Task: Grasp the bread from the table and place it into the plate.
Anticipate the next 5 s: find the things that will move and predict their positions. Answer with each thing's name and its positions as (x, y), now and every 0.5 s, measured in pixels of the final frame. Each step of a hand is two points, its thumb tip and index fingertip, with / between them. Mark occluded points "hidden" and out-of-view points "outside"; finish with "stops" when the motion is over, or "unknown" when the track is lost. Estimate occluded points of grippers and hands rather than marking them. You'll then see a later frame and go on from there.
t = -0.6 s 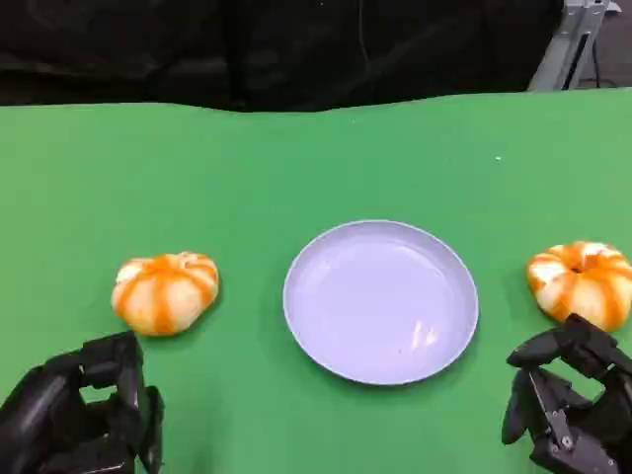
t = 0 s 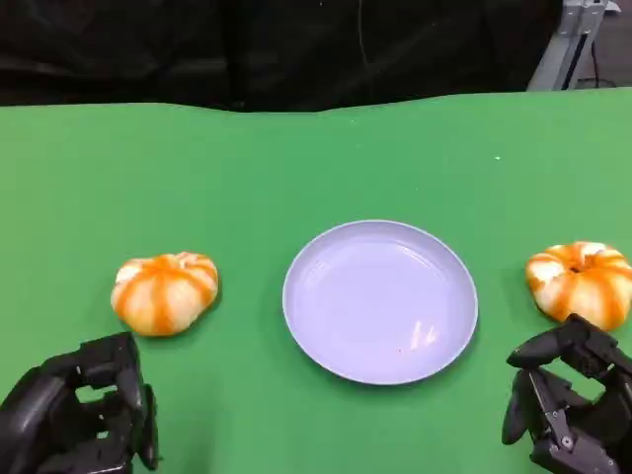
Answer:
orange-striped bread roll: (165, 293) (165, 293) (165, 293) (165, 293) (165, 293) (165, 293) (165, 293) (165, 293) (165, 293) (165, 293) (181, 277)
left robot hand: (151, 464)/(134, 417) (160, 433)/(153, 362) (168, 402)/(172, 308) (175, 376)/(188, 267) (174, 369)/(187, 270) (168, 349)/(180, 251) (160, 343)/(177, 258) (161, 341)/(179, 262) (166, 338)/(183, 263) (171, 335)/(187, 264) (188, 312)/(195, 265)

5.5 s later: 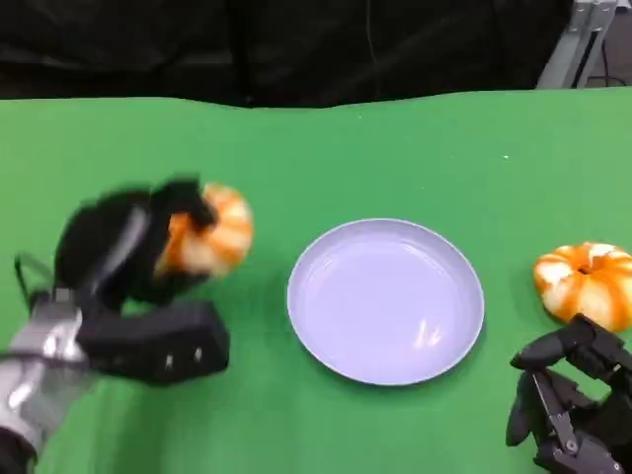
orange-striped bread roll: (200, 231) (205, 219) (251, 192) (296, 227) (340, 277) (368, 312) (368, 322) stops
left robot hand: (204, 276)/(211, 219) (210, 266)/(214, 212) (251, 241)/(262, 186) (288, 271)/(306, 220) (324, 315)/(350, 269) (347, 337)/(380, 271) (349, 325)/(381, 210) (323, 300)/(336, 195) (206, 351)/(200, 278) (119, 443)/(109, 360) (129, 472)/(110, 402)
right robot hand: (512, 441)/(515, 362) (512, 444)/(513, 365) (513, 444)/(514, 365) (512, 441)/(515, 362) (510, 438)/(515, 358) (509, 435)/(515, 356) (508, 435)/(514, 357) (505, 435)/(511, 357) (500, 433)/(507, 355) (502, 430)/(509, 352) (508, 431)/(515, 353)

